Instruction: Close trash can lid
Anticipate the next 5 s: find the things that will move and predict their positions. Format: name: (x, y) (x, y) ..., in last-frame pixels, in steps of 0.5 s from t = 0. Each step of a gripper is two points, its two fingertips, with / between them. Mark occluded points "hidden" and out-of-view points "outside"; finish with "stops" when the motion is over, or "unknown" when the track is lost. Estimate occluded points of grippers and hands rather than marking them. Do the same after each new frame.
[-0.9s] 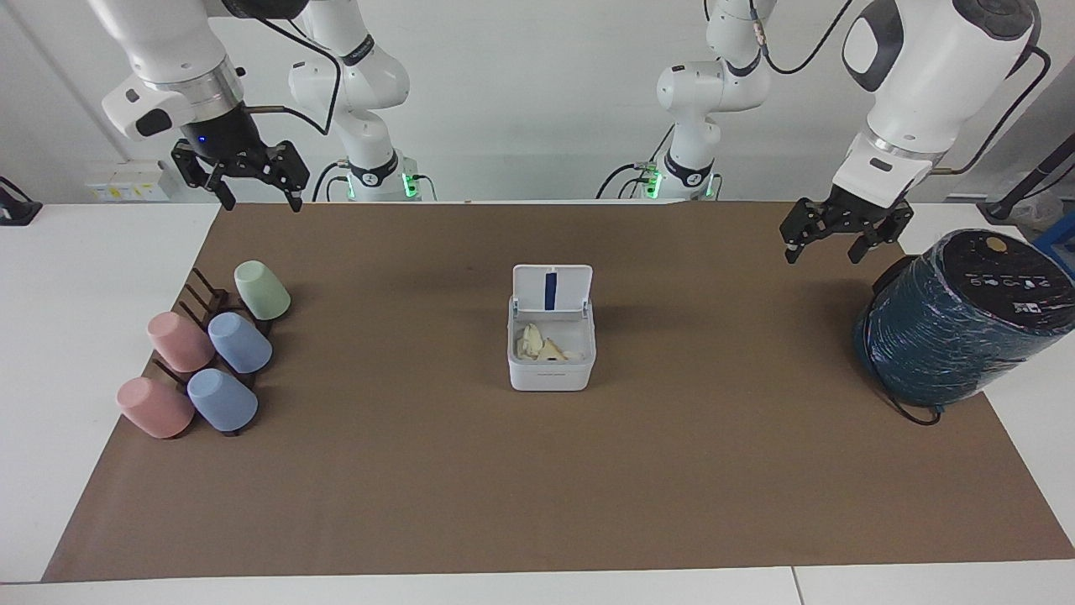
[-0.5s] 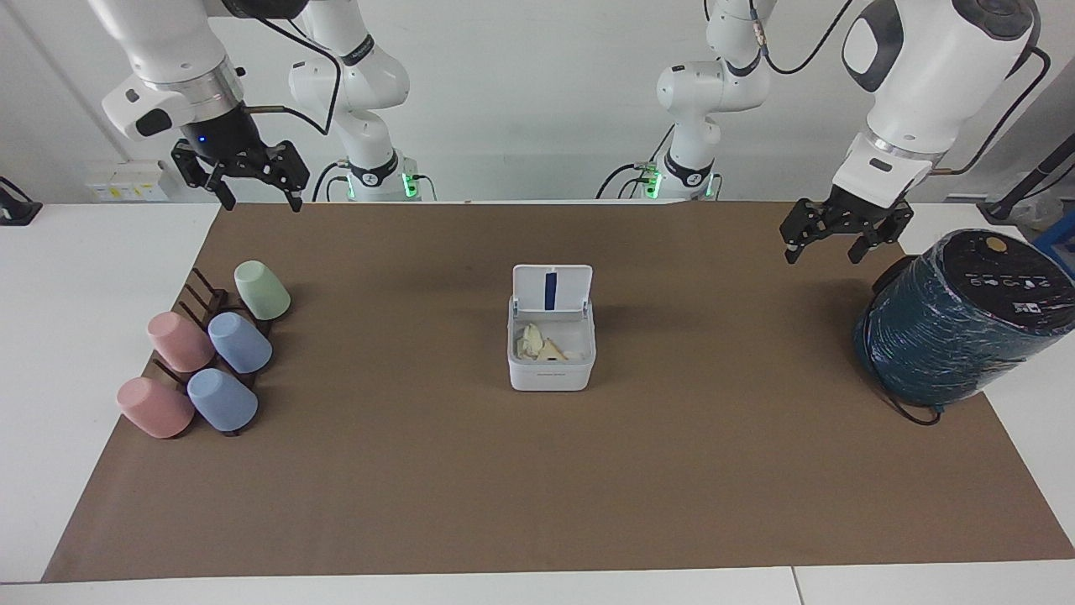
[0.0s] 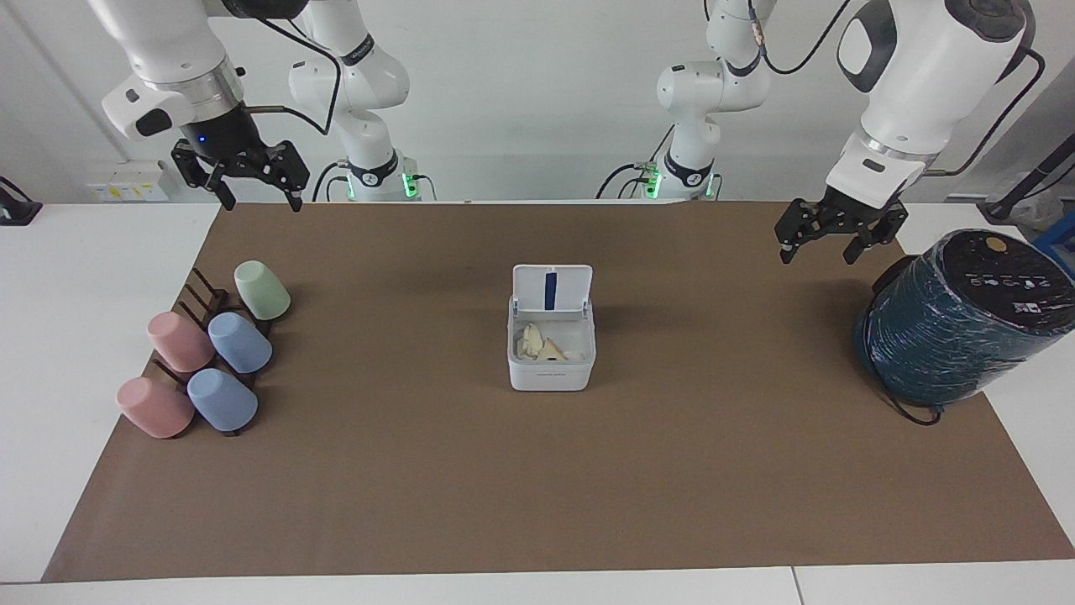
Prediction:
white trash can lid: (551, 289) (551, 289) (551, 289) (551, 289) (551, 289) (551, 297) (551, 311) (551, 322) stops
robot's left gripper: (788, 259)/(847, 258) (708, 248)/(763, 245) (655, 240)/(666, 237) (611, 241)/(613, 240) (578, 257)/(580, 256) (560, 294)/(562, 294) (562, 317)/(564, 316) (557, 337)/(559, 336) (554, 340)/(557, 339) (589, 347)/(592, 345) (656, 321)/(661, 318)

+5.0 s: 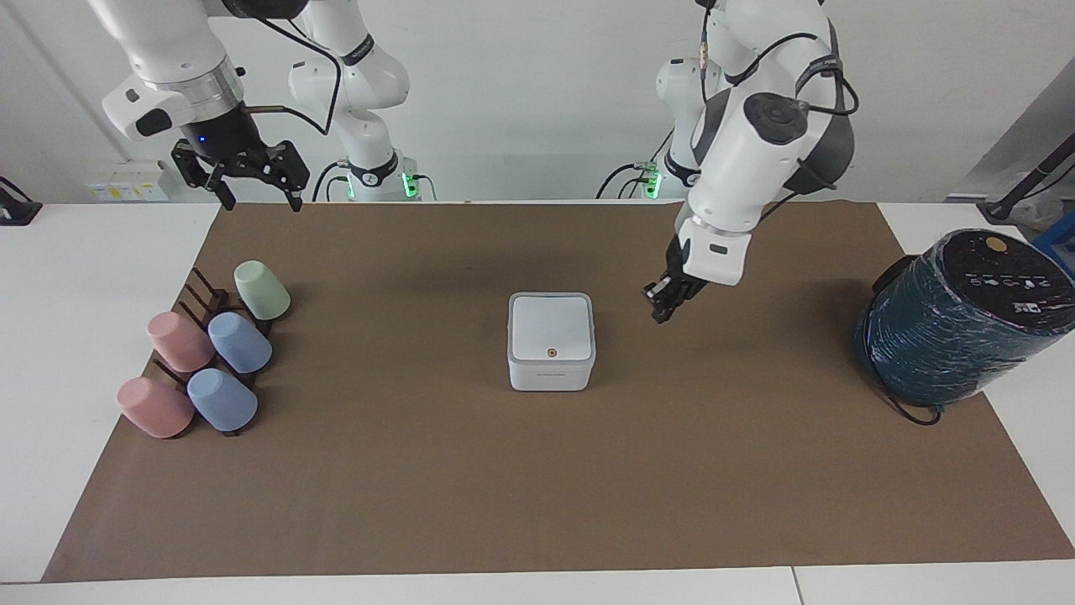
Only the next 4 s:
robot's left gripper: (663, 319)/(668, 316) (771, 262)/(783, 261) (803, 248)/(825, 248) (802, 253)/(843, 253) (801, 256)/(863, 254) (818, 254)/(879, 251) (814, 248)/(875, 245) (808, 248)/(869, 246) (806, 248)/(866, 246)

